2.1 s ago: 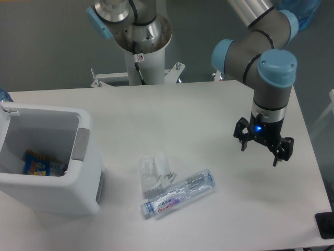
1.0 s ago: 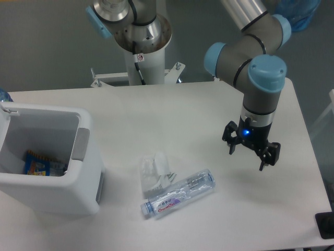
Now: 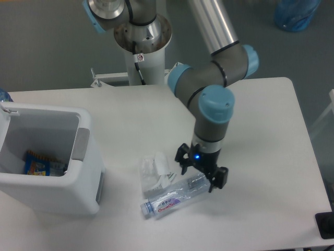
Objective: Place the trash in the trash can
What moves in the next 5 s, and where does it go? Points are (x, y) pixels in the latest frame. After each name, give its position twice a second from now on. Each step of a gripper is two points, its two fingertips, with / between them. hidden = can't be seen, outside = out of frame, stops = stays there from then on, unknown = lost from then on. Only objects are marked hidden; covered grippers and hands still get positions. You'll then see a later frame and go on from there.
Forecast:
crumpled white wrapper: (156, 174) (156, 174) (156, 174) (155, 174) (154, 174) (153, 175) (151, 174) (147, 173) (146, 171) (137, 172) (122, 173)
gripper: (211, 190)/(186, 174) (176, 185)/(153, 169) (170, 174)/(147, 159) (172, 174)/(149, 160) (172, 174)/(150, 161) (166, 173)/(155, 166) (164, 173)/(154, 166) (156, 170)/(152, 168) (153, 165)/(153, 165) (153, 169)/(153, 169) (143, 171)/(143, 171)

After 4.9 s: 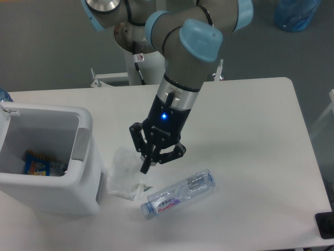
crumpled white wrapper: (128, 175) (77, 155) (29, 133) (39, 151) (60, 169) stops
gripper: (146, 171)/(146, 171) (104, 151)/(104, 151) (45, 127)/(45, 127) (36, 132)/(33, 129) (55, 146)/(25, 118) (128, 174)/(93, 152) (177, 206)/(145, 188) (188, 214)/(157, 197) (189, 210)/(163, 192) (171, 214)/(148, 194) (163, 213)/(142, 193)

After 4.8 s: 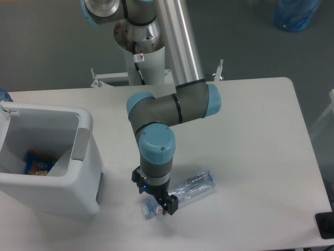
clear plastic bottle: (180, 193) (180, 194) (179, 192) (180, 190) (177, 196) (163, 207) (114, 187) (60, 158) (25, 143) (23, 149) (29, 163)
gripper: (165, 212)/(144, 192) (165, 213)/(145, 194) (164, 214)/(144, 195) (157, 209)/(150, 203) (157, 219)/(148, 213) (145, 235)/(134, 229) (123, 217)/(108, 210) (32, 168)/(16, 154) outside outside (22, 173)/outside

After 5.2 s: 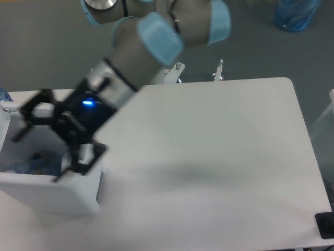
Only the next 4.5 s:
gripper: (49, 177)/(15, 140) (182, 193)/(144, 167) (232, 208)/(197, 187) (235, 211)/(202, 194) (234, 209)/(201, 192) (245, 215)/(210, 197) (236, 221)/(203, 205) (238, 222)/(204, 205) (264, 213)/(231, 199) (272, 201)/(240, 186)

